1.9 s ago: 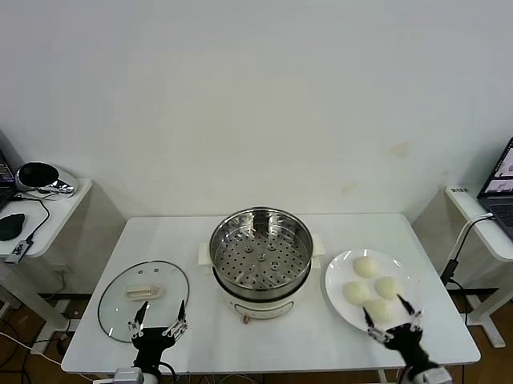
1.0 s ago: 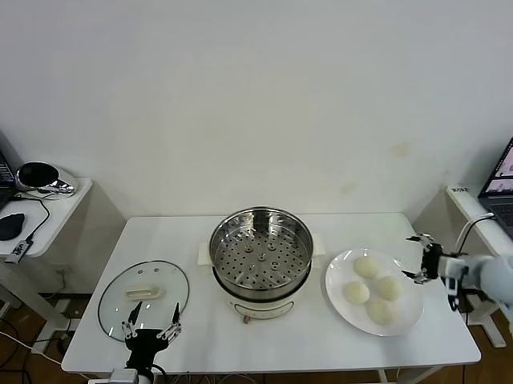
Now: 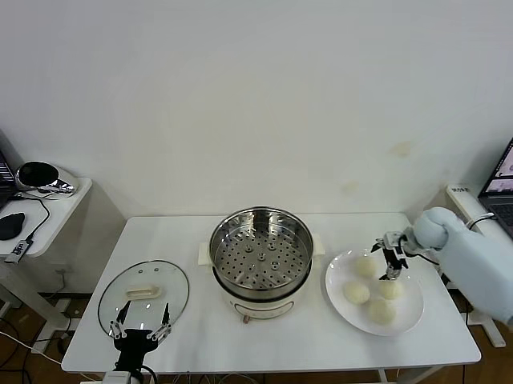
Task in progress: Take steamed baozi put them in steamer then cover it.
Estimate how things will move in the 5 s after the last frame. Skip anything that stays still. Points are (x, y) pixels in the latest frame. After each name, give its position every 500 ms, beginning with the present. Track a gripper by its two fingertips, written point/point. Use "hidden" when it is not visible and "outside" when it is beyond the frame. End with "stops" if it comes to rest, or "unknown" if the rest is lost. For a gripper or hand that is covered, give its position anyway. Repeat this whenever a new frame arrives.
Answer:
white baozi: (366, 266) (366, 266) (366, 266) (343, 245) (321, 224) (298, 203) (285, 213) (272, 223) (259, 233) stops
robot's left gripper: (129, 299)/(167, 302) (128, 300)/(166, 303) (127, 299)/(165, 302) (130, 298)/(168, 302) (131, 295)/(168, 298) (121, 292)/(159, 295) (115, 292)/(154, 294) (114, 291)/(153, 293) (112, 290)/(151, 293) (116, 285)/(155, 289) (117, 284)/(157, 288)
robot's right gripper: (370, 254)/(377, 279) (363, 255)/(370, 280) (366, 261)/(370, 277) (369, 243)/(374, 260) (342, 194)/(348, 213) (283, 202)/(296, 218) (255, 221)/(273, 232) (250, 229)/(269, 236) (249, 221)/(276, 232) (298, 205)/(318, 230) (362, 235)/(375, 266)

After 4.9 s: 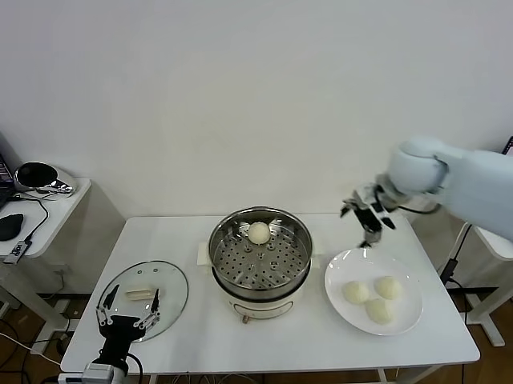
white baozi: (356, 292) (356, 292) (356, 292) (356, 292) (357, 288) (358, 259) (318, 232) (264, 229) (239, 243) (234, 251) (234, 251)
robot's left gripper: (117, 284)/(156, 288) (114, 287)/(154, 291) (111, 289)/(150, 292) (108, 290)/(148, 293) (107, 290)/(147, 293) (107, 287)/(147, 291) (109, 285)/(148, 289) (102, 288)/(142, 291) (98, 289)/(139, 292) (98, 286)/(138, 289) (104, 282)/(144, 287)
robot's right gripper: (355, 228)/(369, 258) (369, 260)/(380, 290) (362, 277)/(372, 305) (352, 279)/(361, 306) (353, 282)/(359, 301) (361, 246)/(366, 267) (309, 212)/(313, 233) (254, 224)/(256, 245) (235, 241)/(236, 261) (244, 226)/(246, 255) (324, 225)/(333, 255)

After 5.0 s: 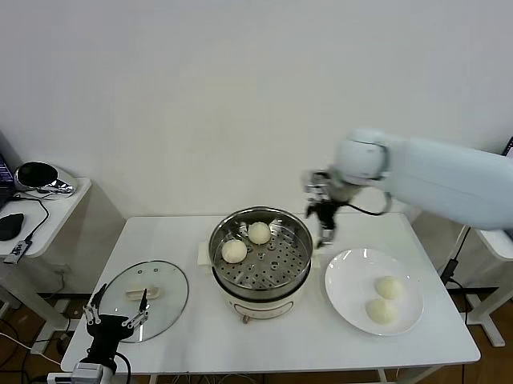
white baozi: (381, 311) (381, 311) (381, 311) (381, 311) (381, 309) (380, 293) (351, 259) (303, 215) (263, 246) (259, 264) (258, 269)
robot's left gripper: (104, 282)/(144, 287) (108, 283)/(148, 288) (104, 287)/(145, 291) (102, 289)/(143, 293) (102, 289)/(142, 293) (102, 289)/(143, 293) (103, 286)/(144, 290) (100, 284)/(141, 288) (94, 284)/(136, 287) stops
robot's right gripper: (324, 225)/(333, 255) (387, 266)/(401, 298) (388, 293)/(402, 323) (379, 297)/(391, 326) (375, 301)/(384, 325) (376, 291)/(383, 311) (358, 228)/(364, 249) (291, 210)/(302, 229) (253, 244)/(271, 258) (247, 263)/(269, 271) (243, 264)/(274, 274)

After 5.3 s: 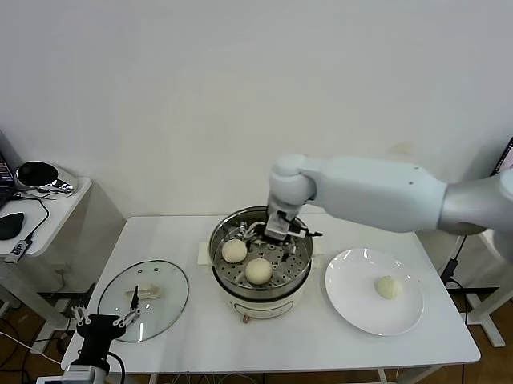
white baozi: (389, 287) (389, 287) (389, 287) (389, 287) (389, 287) (389, 287) (390, 286) (372, 247) (323, 217) (288, 223) (287, 234)
robot's right gripper: (253, 250)/(284, 263) (316, 223)/(337, 249) (379, 242)/(392, 271) (400, 266)/(409, 296) (392, 273)/(399, 301) (387, 278)/(392, 301) (389, 278)/(394, 297) (374, 237)/(378, 257) (316, 200)/(319, 221) (283, 225)/(285, 245) (284, 241)/(287, 261)

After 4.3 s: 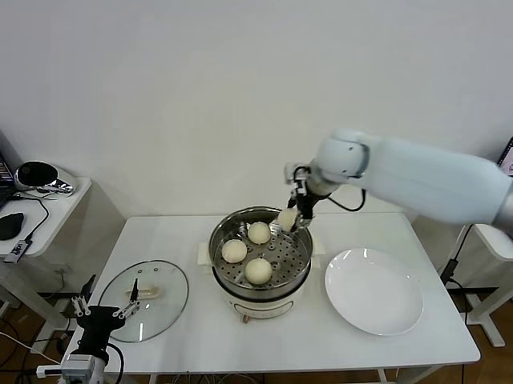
white baozi: (289, 219) (287, 230) (286, 240) (285, 249) stops
robot's left gripper: (93, 273)/(134, 277) (93, 273)/(135, 276) (94, 273)/(136, 276) (93, 272)/(135, 275) (96, 274)/(137, 277) (101, 280)/(142, 282) (102, 282)/(138, 293) (128, 280)/(143, 300) (132, 270)/(139, 290) (133, 259)/(139, 279) (134, 266)/(137, 275)
robot's right gripper: (289, 213)/(292, 233) (282, 237)/(285, 257) (284, 241)/(287, 262) (288, 227)/(291, 256) (283, 214)/(277, 244) (305, 198)/(282, 222) (408, 254)/(374, 262) (459, 289)/(421, 288) (471, 302)/(431, 300) (472, 307)/(432, 304) (466, 309)/(427, 307)

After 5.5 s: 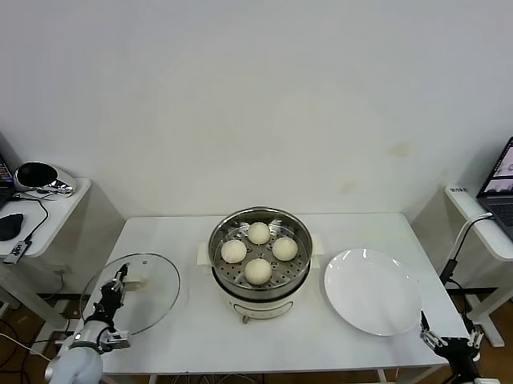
glass lid with cream handle: (131, 294) (139, 262) (182, 244) (231, 241) (254, 243) (258, 245) stops
robot's left gripper: (127, 263)/(127, 265) (111, 225)/(112, 227) (169, 206)/(170, 208) (225, 204)/(226, 206) (248, 204)/(248, 207) (255, 208)/(255, 210) (256, 212)/(256, 214) (256, 211)/(257, 216) (253, 206)/(258, 226) (231, 219)/(248, 243) (183, 269)/(219, 283)
robot's right gripper: (458, 309)/(420, 308) (448, 308)/(410, 308) (437, 305)/(400, 306) (430, 308)/(393, 311) (423, 311)/(388, 315) (420, 311)/(385, 315) (418, 311)/(384, 316) (417, 312)/(382, 316) (415, 312)/(380, 317) (412, 315)/(378, 319) (398, 313)/(365, 320)

